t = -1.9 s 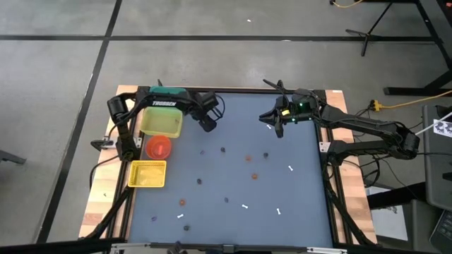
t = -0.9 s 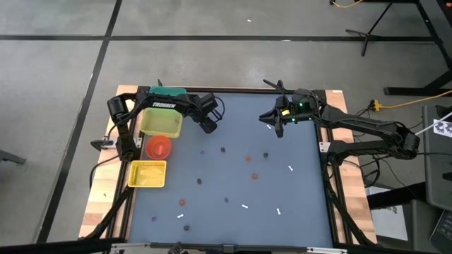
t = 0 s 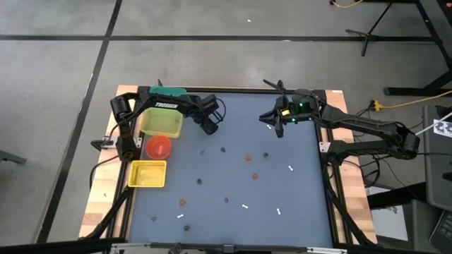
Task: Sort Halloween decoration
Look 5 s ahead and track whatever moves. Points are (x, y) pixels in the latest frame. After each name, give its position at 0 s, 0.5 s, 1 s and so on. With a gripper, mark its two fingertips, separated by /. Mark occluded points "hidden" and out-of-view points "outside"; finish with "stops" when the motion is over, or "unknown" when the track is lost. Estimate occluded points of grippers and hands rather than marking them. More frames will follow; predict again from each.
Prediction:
robot's left gripper: (203, 122)/(206, 125) (203, 123)/(206, 125) (204, 124)/(206, 127) (201, 125)/(203, 129) (196, 114)/(198, 121) (193, 117)/(192, 124) (188, 120)/(187, 127) stops

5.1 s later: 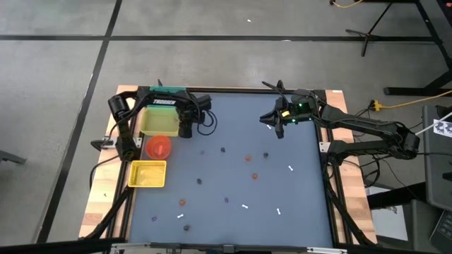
robot's left gripper: (188, 123)/(187, 127) (191, 126)/(190, 129) (190, 135)/(189, 139) (181, 141)/(180, 145) (176, 140)/(176, 144) (171, 139)/(171, 144) (166, 144)/(166, 148) (166, 141)/(166, 146) (166, 141)/(166, 146) (167, 134)/(168, 138) (165, 140)/(166, 144)

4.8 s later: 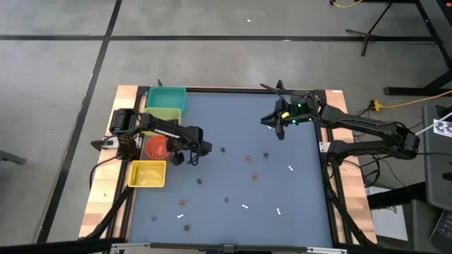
robot's left gripper: (165, 139)/(166, 143) (165, 139)/(166, 144) (165, 143)/(166, 147) (164, 143)/(166, 150) (173, 140)/(176, 147) (219, 136)/(222, 143) (226, 134)/(229, 142) stops
robot's right gripper: (261, 123)/(261, 121) (261, 123)/(261, 121) (261, 123)/(261, 121) (261, 123)/(261, 121) (266, 118)/(267, 116) (272, 122)/(273, 120) (272, 123)/(273, 121) (270, 126)/(271, 125) (269, 129)/(270, 127) stops

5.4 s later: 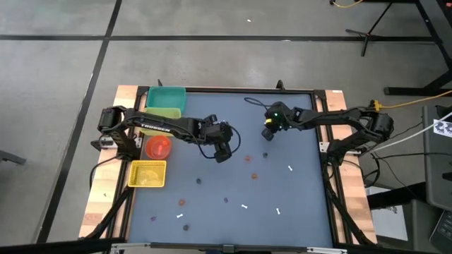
small white bone: hidden hidden hidden hidden hidden hidden (260, 123) (254, 133) (247, 145) (240, 157) (240, 156)
robot's left gripper: (226, 134)/(229, 142) (226, 134)/(229, 142) (226, 134)/(229, 142) (226, 134)/(229, 142) (226, 134)/(229, 142) (226, 134)/(229, 142) (226, 134)/(229, 142) (231, 138)/(231, 147) (243, 142)/(241, 151) (242, 151)/(239, 160) (241, 149)/(239, 157)
robot's right gripper: (265, 126)/(267, 123) (265, 124)/(270, 120) (265, 127)/(269, 124) (264, 127)/(269, 124) (265, 126)/(268, 124) (266, 126)/(267, 125) (264, 126)/(265, 125) (248, 137)/(248, 136) (247, 148)/(247, 148) (241, 155)/(241, 154) (240, 155)/(240, 154)

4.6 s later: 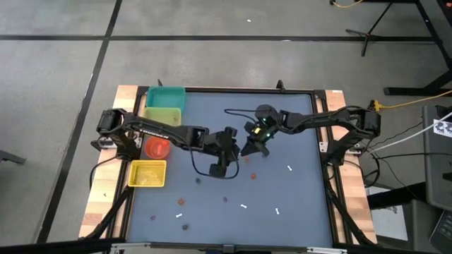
robot's left gripper: (241, 151)/(239, 159) (241, 149)/(239, 157) (241, 148)/(239, 156) (240, 150)/(239, 154) (240, 151)/(240, 153) (240, 152)/(240, 152) (239, 152)/(239, 152) (216, 162)/(216, 163) (177, 174)/(177, 174) (158, 176)/(158, 177) (152, 174)/(153, 177)

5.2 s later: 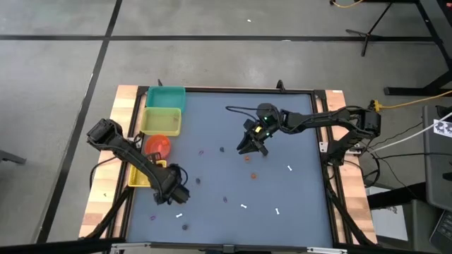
robot's left gripper: (153, 172)/(154, 177) (158, 169)/(160, 175) (187, 176)/(188, 182) (199, 179)/(201, 185) (200, 177)/(203, 183) (198, 179)/(200, 184) (197, 179)/(199, 184) (197, 180)/(199, 184) (200, 179)/(201, 183) (206, 176)/(208, 184) (206, 173)/(209, 181)

